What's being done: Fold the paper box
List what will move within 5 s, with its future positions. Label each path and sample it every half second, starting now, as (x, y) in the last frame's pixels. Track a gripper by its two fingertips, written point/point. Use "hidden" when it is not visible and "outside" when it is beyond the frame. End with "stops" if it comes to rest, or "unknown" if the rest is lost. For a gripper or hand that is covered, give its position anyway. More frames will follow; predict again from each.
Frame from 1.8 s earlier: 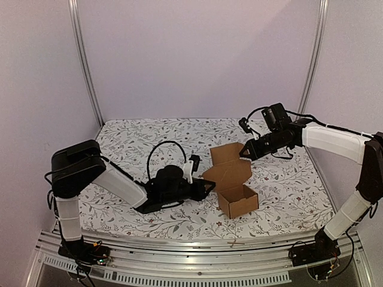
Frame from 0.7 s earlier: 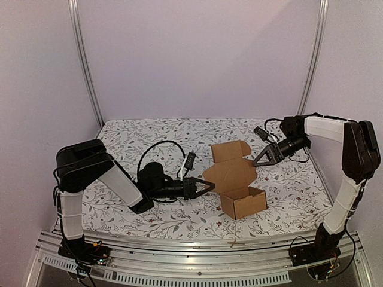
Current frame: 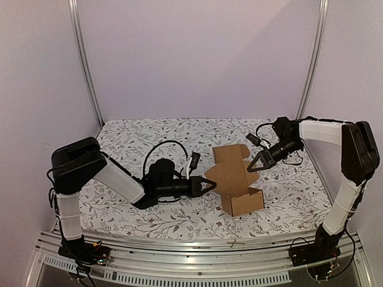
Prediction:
brown cardboard box: (235, 181) (236, 173) (234, 179) (233, 178) (235, 181) (236, 181) (237, 180) (235, 179) (232, 178) stops
robot's left gripper: (215, 184)/(216, 184) (188, 167)/(203, 170) (174, 180)/(188, 183) (205, 178)/(211, 186) (214, 179)/(217, 182) (223, 181)/(223, 182) (219, 181)/(219, 181) (218, 179)/(219, 179) stops
robot's right gripper: (248, 170)/(249, 170) (252, 163)/(252, 163) (251, 167)/(251, 167) (251, 167)/(251, 167) (250, 170)/(250, 170) (249, 169)/(249, 169) (265, 149)/(267, 149) (254, 162)/(255, 161) (255, 169)/(251, 168) (247, 173)/(244, 173) (243, 173)/(243, 173)

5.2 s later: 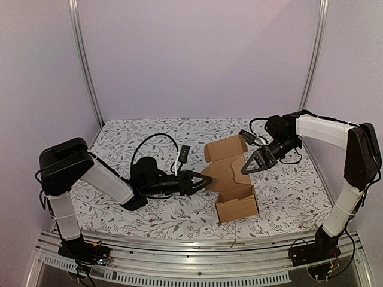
brown cardboard box: (231, 179) (232, 181) (233, 181) (235, 180) (233, 181) (231, 178) (230, 168) (234, 171) (233, 173) (235, 173) (237, 174)
robot's left gripper: (209, 178)/(212, 180) (192, 178)/(200, 179) (211, 180)/(214, 184) (221, 179)/(223, 183) (215, 182)/(219, 185) (139, 160)/(167, 159) (175, 165)/(188, 170) (201, 170)/(207, 174) (210, 170)/(215, 174) (220, 170)/(222, 172) (223, 170)/(223, 170)
robot's right gripper: (242, 172)/(242, 172) (244, 175)/(244, 175) (244, 174)/(244, 174) (243, 174)/(243, 174) (243, 175)/(243, 175) (245, 174)/(245, 174) (242, 161)/(242, 161) (243, 165)/(243, 165) stops

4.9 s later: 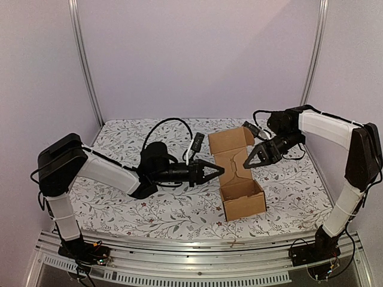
brown cardboard box: (237, 174) (236, 175) (234, 173) (229, 180) (223, 186) (220, 187) (221, 182) (221, 181) (223, 185) (226, 188) (229, 186)
robot's left gripper: (223, 170)/(224, 170) (223, 172)/(223, 172) (221, 170)/(221, 170) (214, 181)/(214, 181) (209, 182)/(209, 182) (207, 180)/(209, 182) (205, 179)/(209, 187) (204, 178)/(208, 186) (205, 178)/(209, 185) (210, 182)/(214, 190) (213, 184)/(216, 192)
robot's right gripper: (244, 167)/(244, 167) (242, 168)/(242, 168) (241, 165)/(241, 164) (248, 163)/(249, 160) (251, 159)/(253, 153) (245, 165)/(247, 161) (246, 170)/(247, 168) (237, 146)/(240, 141) (232, 154)/(232, 154) (244, 172)/(244, 172) (248, 175)/(251, 167)

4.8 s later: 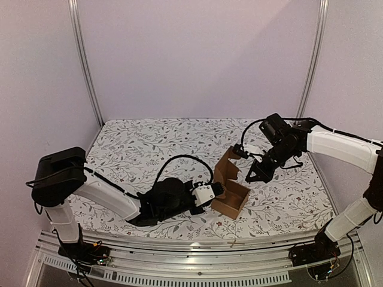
brown cardboard box: (229, 187) (230, 186) (228, 190) (225, 195) (224, 196) (223, 197) (223, 200) (225, 205) (227, 208) stops
robot's left gripper: (213, 184)/(216, 193) (213, 183)/(217, 192) (215, 182)/(219, 191) (216, 185)/(220, 194) (212, 185)/(217, 197) (190, 189)/(197, 200) (217, 171)/(228, 177) (216, 195)/(224, 201) (218, 196)/(225, 203) (214, 196)/(220, 204) (212, 203)/(220, 210)
robot's right gripper: (247, 180)/(248, 179) (239, 153)/(244, 143) (234, 154)/(235, 153) (247, 175)/(248, 175) (250, 184)/(251, 183) (249, 188)/(249, 187) (248, 198)/(249, 196) (254, 204)/(256, 196) (245, 187)/(248, 177) (234, 197)/(237, 192) (233, 197)/(236, 192)

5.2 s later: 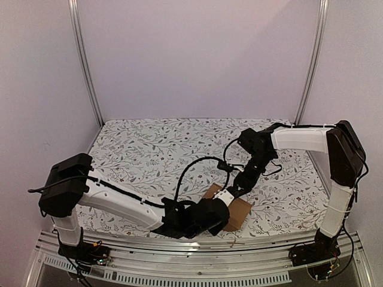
brown cardboard box: (226, 207) (218, 207) (220, 206) (221, 206) (220, 206) (219, 206) (223, 219) (224, 219) (224, 220) (224, 220) (215, 207)
robot's left gripper: (219, 206)/(227, 214) (207, 200)/(214, 210) (206, 202)/(213, 211) (190, 195)/(200, 205) (176, 200)/(188, 207) (184, 204)/(196, 209) (190, 196)/(200, 201) (182, 175)/(194, 181) (179, 205)/(189, 212) (177, 204)/(187, 211) (176, 204)/(186, 211)
robot's right gripper: (233, 197)/(236, 193) (232, 198)/(236, 193) (229, 197)/(233, 192) (231, 202)/(234, 196) (228, 179)/(231, 172) (220, 187)/(224, 181) (233, 212)/(237, 207) (241, 190)/(245, 173) (223, 192)/(224, 186) (224, 200)/(224, 197) (222, 194)/(222, 193)

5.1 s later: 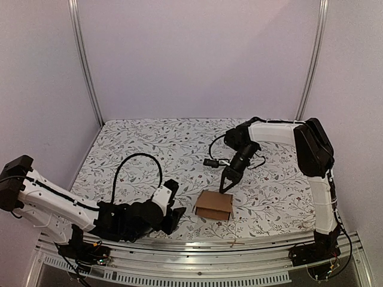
brown cardboard box: (214, 205) (211, 193) (211, 191) (211, 191) (211, 191) (208, 190) (209, 188) (210, 188) stops
robot's left gripper: (175, 203)/(185, 209) (170, 196)/(183, 204) (179, 151)/(189, 161) (198, 164)/(202, 172) (204, 165)/(206, 168) (198, 170)/(198, 170) (196, 169)/(197, 170) (197, 170)/(198, 171) (199, 170)/(199, 170) (200, 171)/(200, 171) (202, 172)/(202, 172)
robot's right gripper: (222, 192)/(223, 192) (225, 193)/(226, 192) (244, 188)/(246, 183) (235, 190)/(236, 177) (226, 196)/(227, 182) (225, 191)/(228, 178) (224, 194)/(225, 180) (223, 191)/(224, 179) (224, 191)/(225, 180) stops

